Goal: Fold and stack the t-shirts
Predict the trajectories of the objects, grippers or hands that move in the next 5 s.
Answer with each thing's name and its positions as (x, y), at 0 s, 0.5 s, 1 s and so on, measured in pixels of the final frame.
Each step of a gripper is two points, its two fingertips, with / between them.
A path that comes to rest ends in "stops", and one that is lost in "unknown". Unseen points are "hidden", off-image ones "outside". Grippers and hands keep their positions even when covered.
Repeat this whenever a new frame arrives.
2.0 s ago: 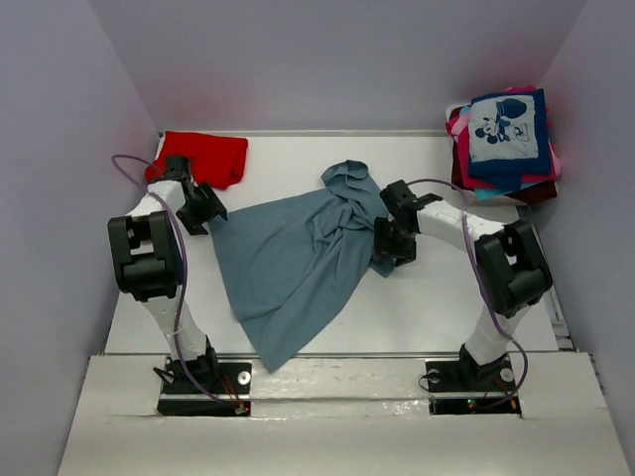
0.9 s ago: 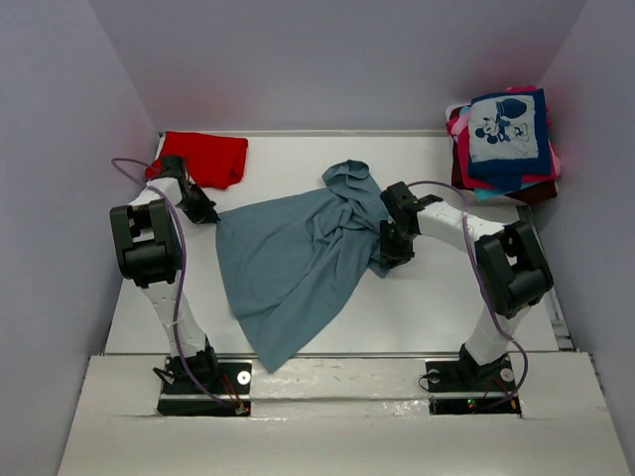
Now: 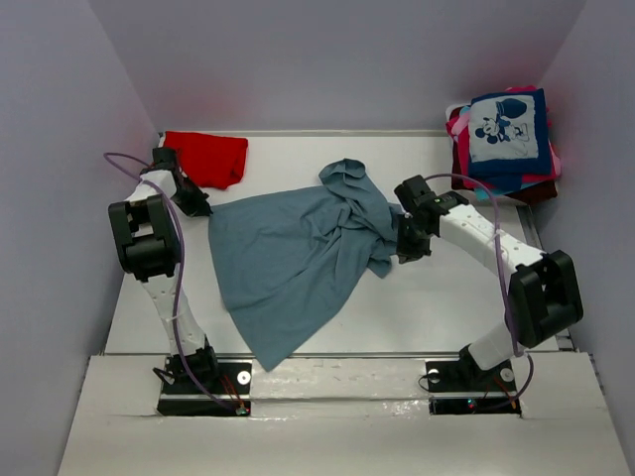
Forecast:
blue-grey t-shirt: (294, 252) (292, 252) (292, 252) (293, 252) (297, 254) (303, 259) (308, 263) (312, 268) (317, 270) stops
robot's left gripper: (210, 213)/(210, 213) (210, 213)/(210, 213) (209, 213)/(209, 213) (208, 213)/(208, 213) (206, 214)/(206, 214) (205, 214)/(205, 214) (204, 214)/(204, 214) (204, 215)/(204, 215) (195, 217)/(213, 196) (225, 216)/(246, 199) (253, 260)/(273, 249)
robot's right gripper: (402, 260)/(402, 260) (389, 268)/(402, 269) (384, 262)/(395, 264) (388, 263)/(389, 263) (410, 261)/(410, 261) (430, 269)/(430, 269) (440, 281)/(440, 281) (436, 317)/(436, 317) (408, 306)/(442, 317) (381, 244)/(412, 254) (360, 216)/(383, 223)

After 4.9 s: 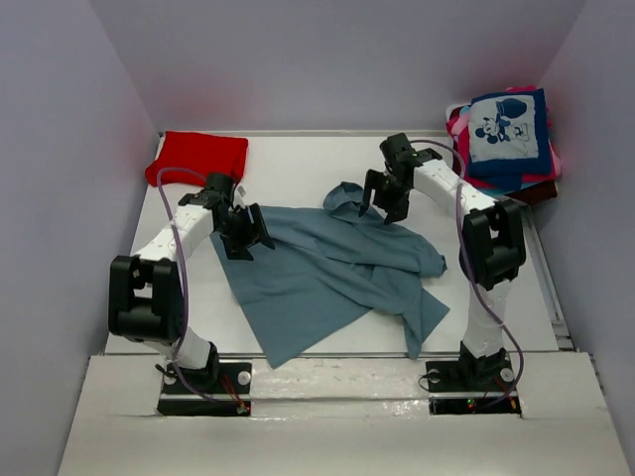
robot's left gripper: (252, 257)/(273, 246) (259, 288)/(280, 279) (262, 324)/(280, 317) (266, 336)/(284, 329) (263, 333)/(285, 323) (267, 335)/(291, 320) (272, 324)/(297, 311) (277, 316)/(302, 305) (281, 308)/(305, 298) stops
robot's right gripper: (360, 215)/(384, 222) (352, 212)/(374, 218) (349, 204)/(370, 209) (349, 206)/(370, 212) (348, 207)/(369, 212) (346, 208)/(366, 213) (344, 206)/(364, 211) (343, 203)/(361, 208) (345, 189)/(362, 195) (350, 187)/(367, 193) (357, 194)/(358, 194)

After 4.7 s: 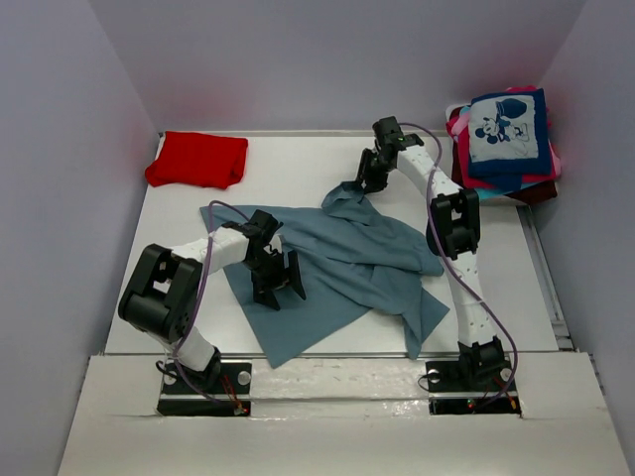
blue-grey t-shirt: (317, 270) (325, 266) (332, 262) (339, 259) (339, 259) (339, 259) (340, 259) (340, 260) (338, 259) (336, 257) (329, 257)
robot's left gripper: (281, 307)/(305, 297) (281, 307)/(305, 298) (280, 309)/(304, 300) (275, 325)/(299, 316) (265, 348)/(291, 339) (261, 341)/(287, 333) (280, 287)/(306, 281) (276, 246)/(299, 236) (269, 242)/(290, 231) (265, 238)/(283, 224) (243, 229)/(259, 212)
robot's right gripper: (353, 189)/(362, 193) (358, 194)/(358, 194) (368, 172)/(368, 172) (391, 156)/(391, 156) (393, 149)/(393, 149) (381, 152)/(403, 163) (387, 145)/(412, 159) (385, 195)/(412, 208) (383, 216)/(411, 227) (377, 231)/(405, 241) (377, 251)/(405, 260)

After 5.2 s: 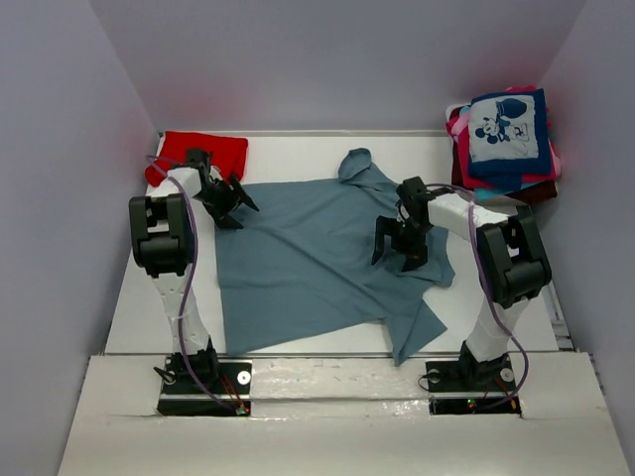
blue-grey t-shirt: (325, 257) (323, 270) stops
robot's left gripper: (241, 226)/(257, 210) (238, 222)/(254, 205) (238, 223)/(255, 208) (254, 243)/(274, 230) (257, 285)/(278, 271) (257, 292)/(277, 277) (251, 300)/(273, 286) (242, 304)/(265, 296) (237, 312)/(261, 304) (228, 323)/(254, 315) (227, 323)/(253, 316)
robot's right gripper: (372, 264)/(401, 271) (364, 300)/(395, 305) (354, 257)/(385, 263) (349, 240)/(380, 245) (356, 236)/(386, 243) (356, 232)/(385, 240) (352, 222)/(380, 231) (351, 220)/(378, 229) (353, 211)/(379, 222) (357, 184)/(382, 195) (356, 182)/(381, 192)

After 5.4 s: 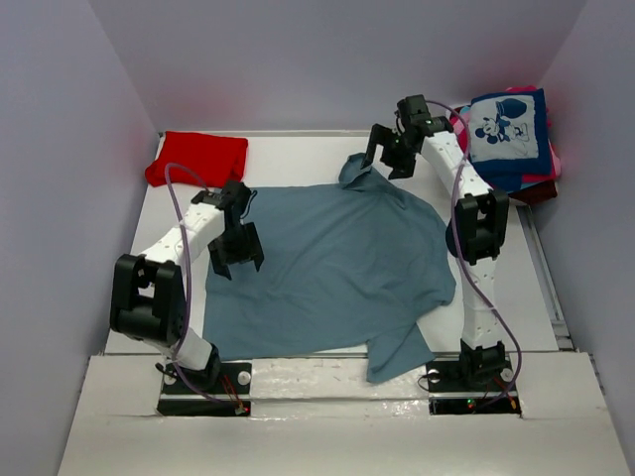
robot's left gripper: (231, 278)/(257, 270) (251, 242)/(274, 235) (258, 232)/(281, 227) (260, 233)/(282, 228) (261, 236)/(284, 232) stops
robot's right gripper: (362, 168)/(388, 178) (377, 171)/(388, 174) (395, 204)/(415, 210) (404, 178)/(425, 186) (400, 192)/(420, 199) (406, 202)/(406, 202) (407, 203)/(407, 203) (397, 205)/(398, 205) (362, 228)/(368, 228) (357, 232)/(374, 231) (349, 198)/(367, 198)

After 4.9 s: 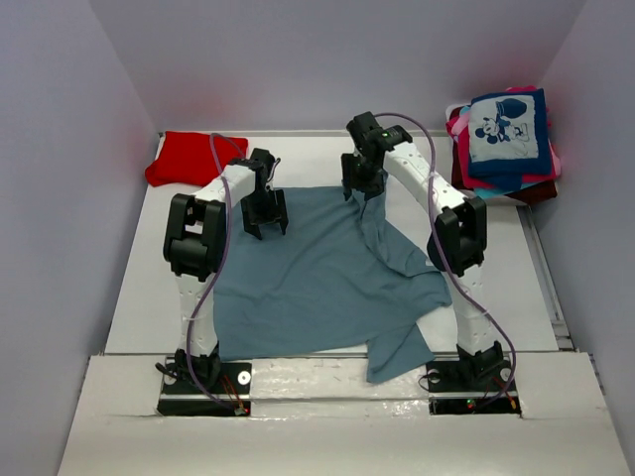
robot's right gripper: (348, 198)/(367, 198) (372, 188)/(385, 191) (366, 179)/(378, 184) (361, 179)/(373, 185) (357, 179)/(367, 185) (363, 169)/(364, 170) (378, 159)/(378, 159) (396, 150)/(396, 150) (405, 144)/(405, 144) (413, 128)/(417, 129) (396, 146)/(423, 155)

